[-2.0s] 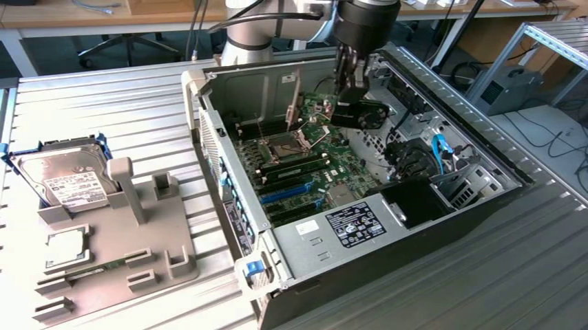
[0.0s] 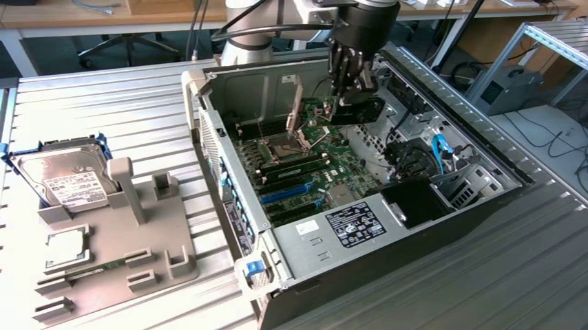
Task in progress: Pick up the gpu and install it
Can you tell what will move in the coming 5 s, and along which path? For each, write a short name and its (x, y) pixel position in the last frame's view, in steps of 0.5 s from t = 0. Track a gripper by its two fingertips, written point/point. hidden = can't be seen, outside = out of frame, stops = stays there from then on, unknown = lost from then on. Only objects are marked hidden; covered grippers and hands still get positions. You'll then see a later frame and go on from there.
graphics card with metal bracket: (338, 111) (338, 111) (337, 112) (337, 112) (335, 113) (334, 115) (333, 115) (332, 116) (332, 118) stops

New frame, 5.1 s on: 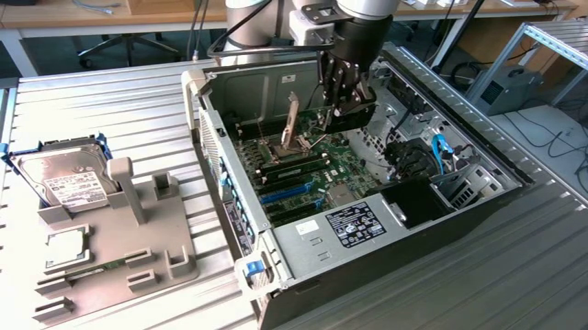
graphics card with metal bracket: (331, 122) (329, 125) (327, 127) (326, 128) (326, 129) (325, 131) (325, 132) (324, 133) (324, 134) stops
gripper: (329, 114)/(334, 121) (327, 117)/(331, 125) (326, 119)/(330, 127) (325, 121)/(330, 128) (324, 122)/(329, 129) (324, 124)/(329, 131) (323, 125)/(328, 132) (323, 126)/(328, 134) (322, 128)/(327, 135) (321, 129)/(326, 137) (319, 131)/(324, 139)

